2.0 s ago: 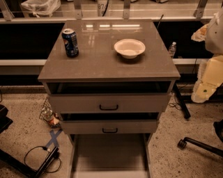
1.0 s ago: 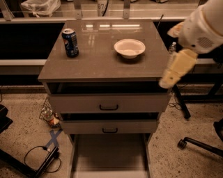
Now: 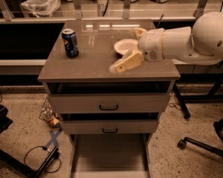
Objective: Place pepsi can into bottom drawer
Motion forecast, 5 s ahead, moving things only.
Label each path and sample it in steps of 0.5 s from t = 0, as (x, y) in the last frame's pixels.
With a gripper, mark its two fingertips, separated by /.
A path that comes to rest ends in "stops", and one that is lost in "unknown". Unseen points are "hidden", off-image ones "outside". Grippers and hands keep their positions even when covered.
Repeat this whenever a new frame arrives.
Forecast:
blue pepsi can: (70, 43) (70, 43) (70, 43) (70, 43) (70, 43) (70, 43) (70, 43) (69, 43) (68, 44) (67, 42) (66, 40)
robot gripper: (112, 69)/(131, 31) (104, 63)/(125, 25) (100, 61)/(123, 25) (83, 52)/(108, 23) (66, 47)/(94, 22) (60, 46)/(84, 28) (55, 46)/(77, 32) (57, 42)/(72, 32) (58, 38)/(68, 31) (57, 36)/(67, 29) (56, 34)/(66, 27)

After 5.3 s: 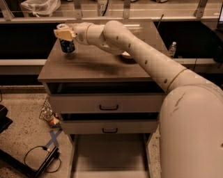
blue pepsi can: (66, 38) (71, 26) (80, 18) (91, 40) (101, 62) (119, 87) (122, 98) (119, 103) (118, 115) (120, 130) (120, 138)
robot gripper: (55, 33)/(66, 26) (59, 20)/(72, 12) (67, 11)/(81, 3) (78, 34)/(92, 24) (88, 57)/(103, 44) (107, 84)/(121, 72) (112, 95)/(124, 83) (109, 100)/(121, 90) (109, 114)/(120, 103) (113, 131)/(122, 119) (113, 139)/(122, 128)

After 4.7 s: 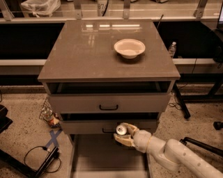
blue pepsi can: (121, 135) (119, 140) (117, 145) (115, 151) (113, 156) (111, 159) (109, 161) (109, 162) stops
robot gripper: (115, 136)/(123, 125) (113, 141)/(121, 130) (111, 146)/(119, 135) (109, 151)/(117, 140) (107, 158)/(114, 146) (105, 161)/(111, 149) (103, 164)/(108, 151) (103, 165)/(108, 153) stops

